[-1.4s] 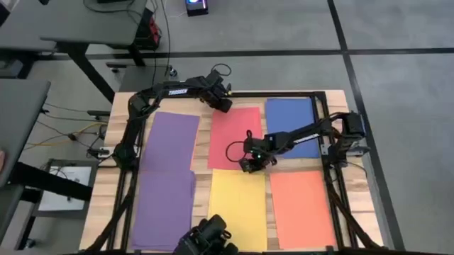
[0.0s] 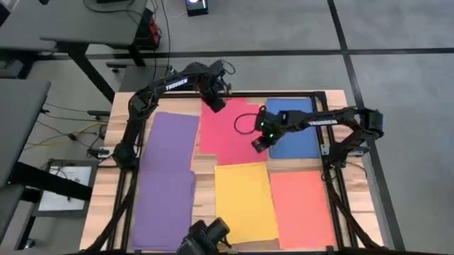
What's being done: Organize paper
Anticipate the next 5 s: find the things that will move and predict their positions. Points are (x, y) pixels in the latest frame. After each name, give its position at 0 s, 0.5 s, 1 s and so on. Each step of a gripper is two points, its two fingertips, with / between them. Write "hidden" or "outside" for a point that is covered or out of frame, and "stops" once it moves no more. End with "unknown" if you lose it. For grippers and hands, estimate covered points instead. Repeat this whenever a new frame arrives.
pink paper stack: (240, 135) (240, 135) (240, 135) (240, 135) (237, 133) (232, 132) stops
left gripper: (224, 104)/(222, 106) (229, 112)/(227, 115) (235, 121)/(232, 123) (240, 129)/(238, 131) (238, 130)/(236, 132) (235, 132)/(233, 133) (231, 134)/(229, 135) (224, 137)/(222, 138) (220, 140)/(218, 141) (222, 144)/(220, 145) (224, 146)/(222, 147)
right gripper: (267, 145)/(269, 146) (267, 143)/(269, 144) (268, 142)/(270, 143) (268, 140)/(270, 141) (268, 140)/(270, 141) (268, 140)/(270, 141) (267, 140)/(269, 141) (266, 141)/(269, 141) (264, 142)/(266, 143) (260, 144)/(262, 145) (258, 142)/(260, 142)

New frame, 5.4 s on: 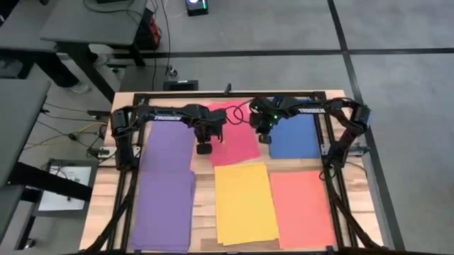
pink paper stack: (232, 132) (232, 132) (233, 130) (236, 128) (240, 128) stops
left gripper: (222, 142)/(220, 142) (211, 119)/(209, 120) (205, 113)/(204, 115) (204, 114)/(203, 115) (203, 116)/(202, 117) (200, 121)/(199, 122) (200, 135)/(198, 137) (198, 154)/(197, 155) (197, 167)/(196, 169) (196, 171)/(195, 173) (194, 172)/(193, 173)
right gripper: (256, 133)/(258, 134) (240, 135)/(243, 135) (243, 140)/(245, 140) (250, 139)/(252, 140) (255, 135)/(257, 136) (261, 127)/(263, 128) (265, 128)/(267, 129) (261, 142)/(264, 143) (259, 151)/(261, 152) stops

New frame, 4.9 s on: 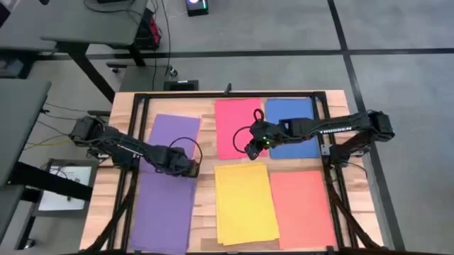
left gripper: (195, 174)/(194, 176) (191, 161)/(190, 163) (188, 148)/(186, 150) (184, 135)/(182, 137) (162, 125)/(160, 127) (159, 129)/(158, 130) (161, 128)/(159, 130) (174, 115)/(169, 116) (184, 114)/(178, 115) (192, 117)/(188, 118) (201, 120)/(197, 121)
right gripper: (260, 151)/(262, 152) (260, 150)/(262, 152) (261, 149)/(263, 151) (261, 149)/(263, 150) (260, 140)/(262, 142) stops

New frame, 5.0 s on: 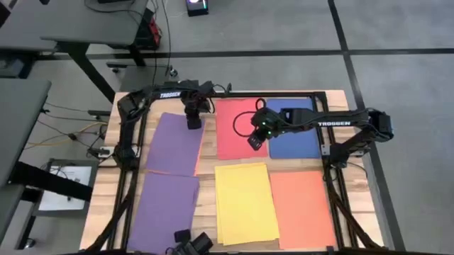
purple paper sheet: (177, 144) (181, 141) (184, 139) (187, 140) (188, 141) (188, 143) (190, 144) (192, 141) stops
orange paper sheet: (179, 145) (183, 143) (186, 140) (189, 140) (190, 142) (191, 143) (193, 144) (196, 142) (197, 140) stops
left gripper: (201, 120)/(197, 121) (206, 114)/(203, 115) (210, 107)/(209, 108) (211, 110)/(210, 111) (211, 114)/(210, 115) (211, 116)/(209, 118) (207, 121)/(205, 123) stops
right gripper: (259, 141)/(261, 142) (247, 136)/(247, 139) (235, 131)/(233, 135) (223, 127)/(221, 131) (216, 127)/(215, 129) (214, 125)/(214, 127) (216, 118)/(217, 120) (220, 125)/(220, 127) (221, 131)/(220, 134) stops

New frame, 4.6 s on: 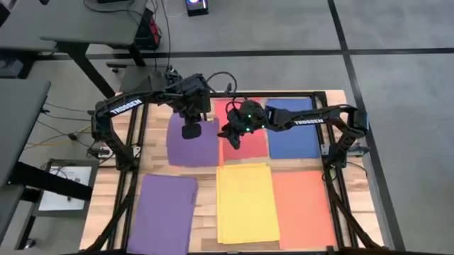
purple paper sheet: (193, 140) (195, 141) (198, 143) (200, 145) (203, 145) (208, 140) (208, 140) (208, 140) (211, 140) (211, 149) (212, 157)
orange paper sheet: (198, 140) (200, 140) (201, 140) (210, 136) (239, 125) (255, 128) (262, 131) stops
left gripper: (206, 120)/(205, 121) (207, 121)/(205, 122) (207, 122)/(206, 123) (207, 124)/(205, 125) (207, 122)/(205, 123) (209, 115)/(207, 116) (209, 114)/(207, 115) (209, 114)/(208, 115) (208, 115)/(206, 116) (189, 122)/(187, 125) (169, 129)/(168, 134)
right gripper: (221, 128)/(217, 135) (222, 128)/(219, 134) (222, 128)/(221, 132) (225, 123)/(225, 125) (244, 110)/(244, 111) (262, 111)/(262, 116) (264, 114)/(262, 124) (229, 134)/(228, 140) (215, 141)/(215, 142) (213, 147)/(214, 148) (212, 152)/(212, 154)

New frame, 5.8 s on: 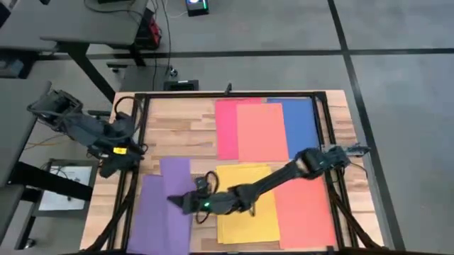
purple paper sheet: (176, 205) (169, 210) (164, 214) stops
right gripper: (167, 198)/(167, 199) (169, 202)/(170, 204) (172, 203)/(173, 206) (181, 191)/(180, 197) (189, 182)/(186, 189) (192, 183)/(189, 188) (196, 183)/(194, 186) (194, 182)/(193, 184) (186, 188)/(187, 190) (186, 197)/(187, 199) (186, 188)/(188, 189)

